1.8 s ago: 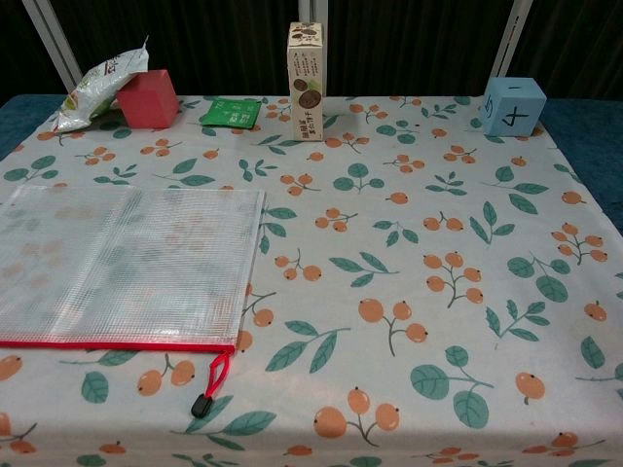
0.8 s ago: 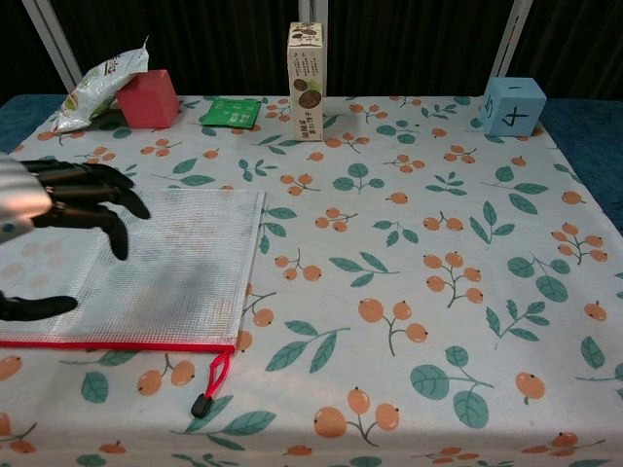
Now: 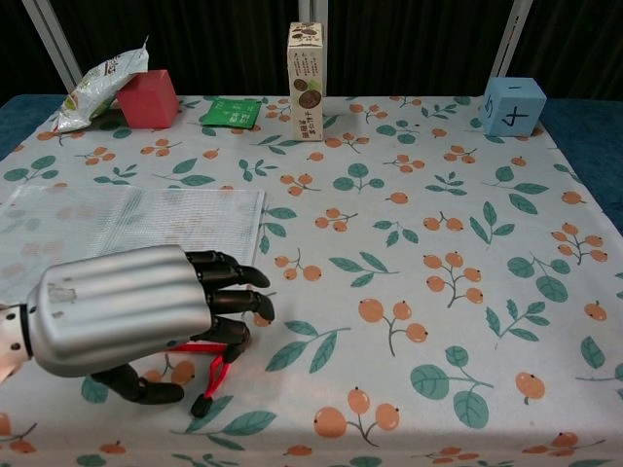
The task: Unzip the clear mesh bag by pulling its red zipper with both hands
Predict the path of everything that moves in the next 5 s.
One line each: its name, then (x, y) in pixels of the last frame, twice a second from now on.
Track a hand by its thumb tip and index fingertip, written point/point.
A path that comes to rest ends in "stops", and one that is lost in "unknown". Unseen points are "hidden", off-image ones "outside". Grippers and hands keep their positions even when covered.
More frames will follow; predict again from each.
clear mesh bag with red zipper: (109, 265) (109, 265) (109, 265) (107, 264) (105, 263) (90, 241) (78, 226) (70, 214) (66, 209) stops
left robot hand: (181, 393)/(228, 360) (196, 388)/(231, 362) (216, 377)/(237, 359) (224, 372)/(227, 362) (220, 362)/(221, 354) (201, 288)/(199, 278) (170, 234)/(165, 225) (130, 196)/(121, 186) (105, 180)/(95, 172) (108, 175)/(97, 166) (119, 176)/(109, 168)
right robot hand: outside outside outside outside outside outside (412, 154)/(331, 54) (350, 158)/(274, 61) (248, 173)/(171, 92) (165, 179)/(107, 122) (144, 176)/(104, 133)

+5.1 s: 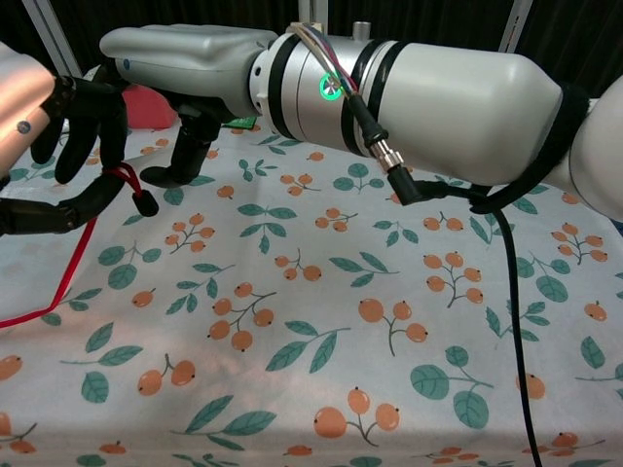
clear mesh bag with red zipper: (68, 206) (70, 205) (78, 198) (99, 185) (134, 165) (180, 140) (239, 125) (260, 129) (278, 130) (303, 137) (311, 208)
left robot hand: (122, 177)/(112, 168) (124, 177)/(115, 168) (114, 175)/(103, 166) (114, 175)/(102, 167) (116, 182)/(105, 174) (117, 200)/(106, 193) (120, 248)/(111, 239) (104, 277)/(98, 270) (91, 294)/(84, 287) (88, 288)/(81, 281) (61, 259)/(72, 175)
right robot hand: (142, 175)/(105, 134) (132, 177)/(115, 156) (125, 151)/(120, 138) (134, 98)/(127, 85) (162, 51)/(156, 37) (193, 0)/(187, 0) outside outside outside outside (418, 152)/(382, 133)

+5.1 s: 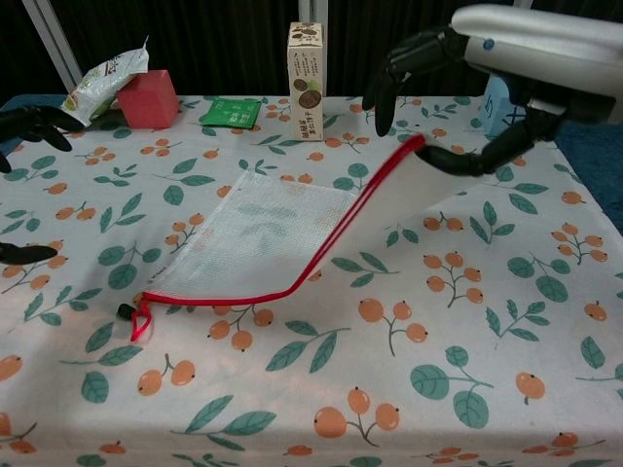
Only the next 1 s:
clear mesh bag with red zipper: (311, 226) (337, 264) (337, 264)
right robot hand: (418, 152)/(382, 133) (543, 270)/(449, 147) outside

